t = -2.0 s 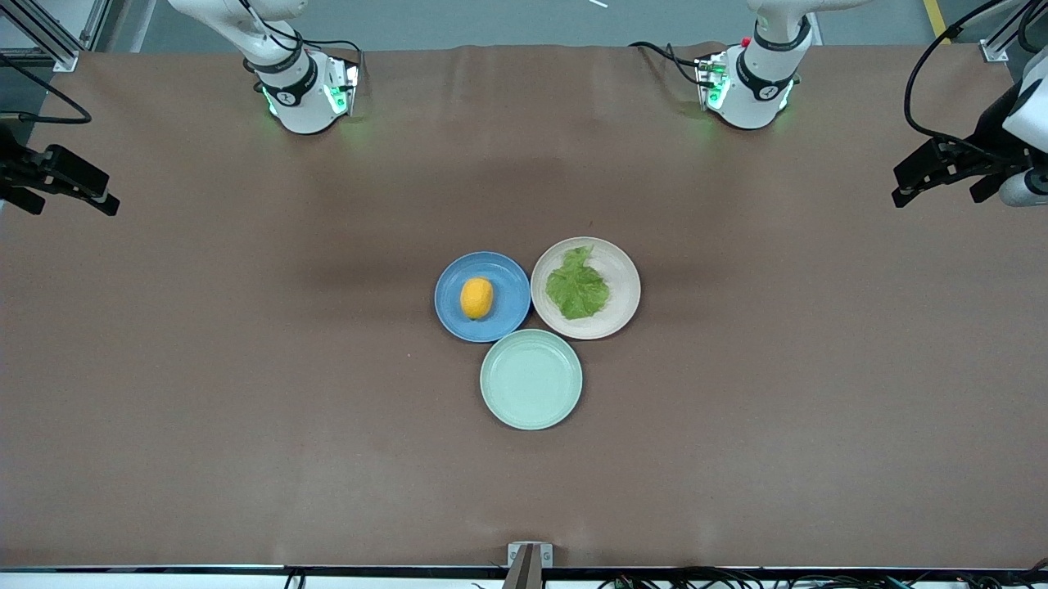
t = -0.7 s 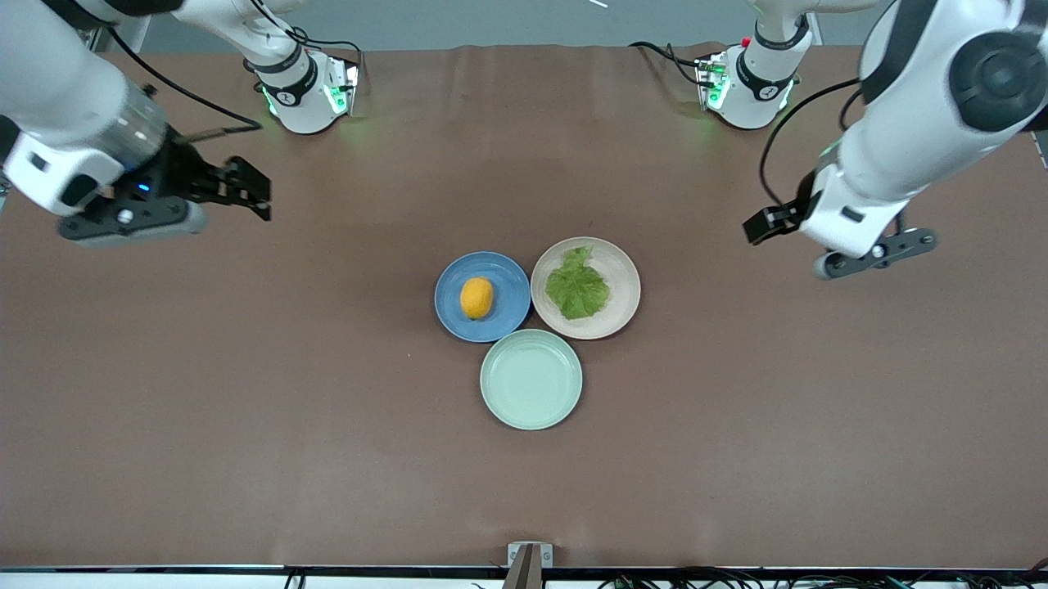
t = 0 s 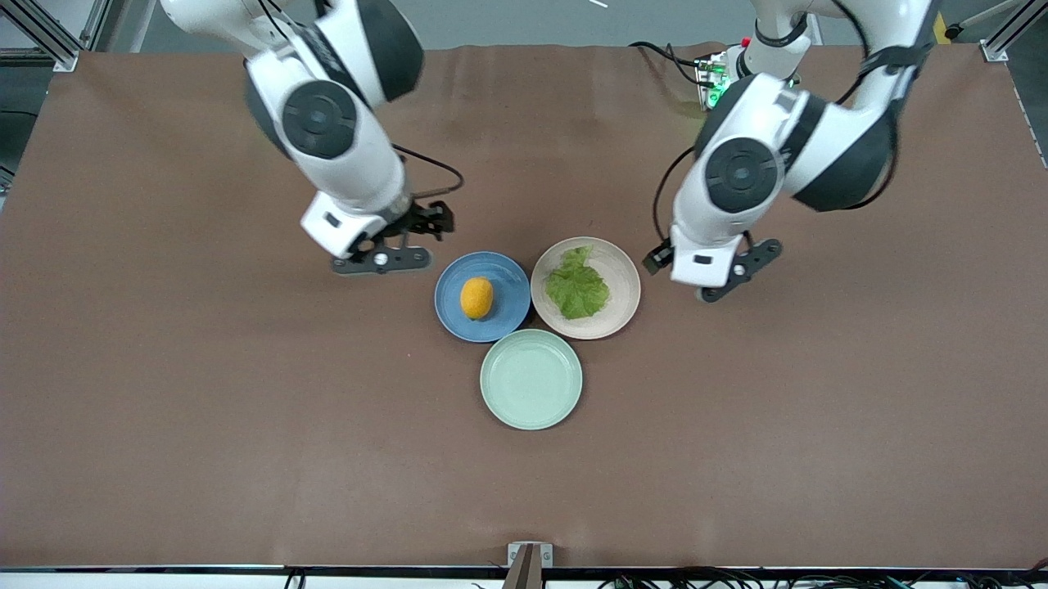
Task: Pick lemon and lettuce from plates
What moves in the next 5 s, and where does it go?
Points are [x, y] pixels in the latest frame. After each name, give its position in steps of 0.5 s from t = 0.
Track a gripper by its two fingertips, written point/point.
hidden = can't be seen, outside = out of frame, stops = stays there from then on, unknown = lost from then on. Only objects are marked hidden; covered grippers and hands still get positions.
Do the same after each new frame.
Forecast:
yellow lemon: [477, 298] [477, 298] [477, 298] [477, 298] [473, 297] [410, 292] [285, 306] [219, 316] [225, 322] [232, 327] [235, 328]
green lettuce leaf: [576, 286] [576, 286] [576, 286] [576, 286] [576, 286] [578, 287] [605, 298] [647, 310] [705, 324] [764, 338] [779, 342]
robot's left gripper: [661, 263]/[703, 231] [615, 281]/[638, 243] [594, 284]/[600, 243] [586, 289]/[585, 250] [585, 289]/[584, 255] [586, 285]/[585, 273] [602, 291]/[602, 288] [672, 301]/[672, 298] [765, 325]/[765, 322] [779, 334]/[779, 330] [787, 339]/[789, 327]
robot's right gripper: [383, 240]/[438, 236] [437, 274]/[483, 272] [447, 291]/[490, 291] [456, 291]/[497, 291] [465, 292]/[492, 292] [390, 272]/[422, 273] [208, 286]/[242, 283] [212, 313]/[241, 310] [220, 320]/[248, 319] [217, 321]/[252, 319] [174, 287]/[225, 286]

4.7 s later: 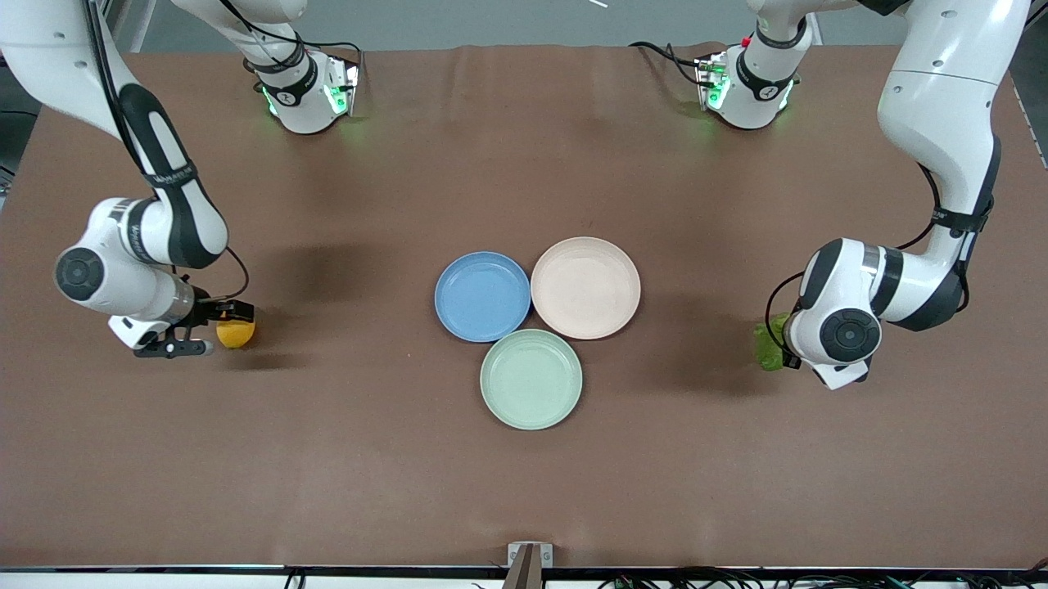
robot's left gripper: [791, 334]/[791, 332] [784, 345]/[789, 322] [806, 354]/[833, 312] [865, 339]/[908, 299] [891, 297]/[952, 267] [918, 261]/[987, 239] [920, 225]/[991, 207] [905, 193]/[977, 179] [879, 182]/[949, 174] [882, 178]/[953, 170] [886, 177]/[957, 169]
robot's right gripper: [205, 319]/[247, 317] [151, 257]/[208, 254] [66, 211]/[137, 209] [39, 212]/[114, 211] [33, 215]/[108, 214] [32, 222]/[106, 222] [40, 225]/[113, 225] stops

